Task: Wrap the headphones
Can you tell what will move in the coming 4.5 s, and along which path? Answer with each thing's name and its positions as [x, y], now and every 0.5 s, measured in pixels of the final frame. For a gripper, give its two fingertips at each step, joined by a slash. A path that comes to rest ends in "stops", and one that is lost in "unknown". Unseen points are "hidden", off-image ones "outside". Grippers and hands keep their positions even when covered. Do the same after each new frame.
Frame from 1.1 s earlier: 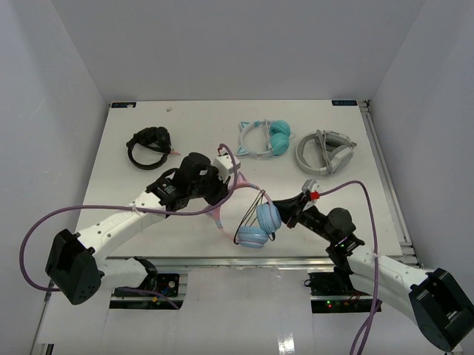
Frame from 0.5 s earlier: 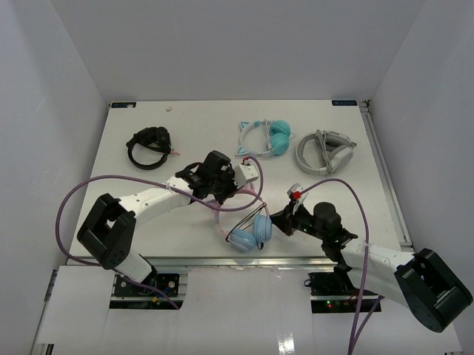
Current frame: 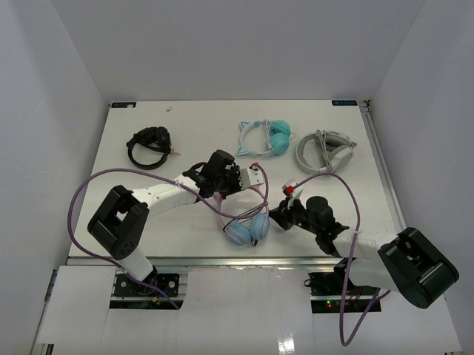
robot's left gripper: [237, 186]/[237, 187] [240, 182]/[240, 184] [238, 181]/[239, 185] [238, 178]/[239, 184] [235, 163]/[239, 185] [231, 129]/[250, 145] [200, 175]/[223, 179] [194, 190]/[214, 197] stops
robot's right gripper: [268, 212]/[269, 212] [270, 206]/[270, 206] [269, 204]/[270, 203] [267, 201]/[274, 197] [271, 195]/[278, 191] [269, 190]/[283, 184] [277, 185]/[299, 180] [287, 190]/[310, 187] stops

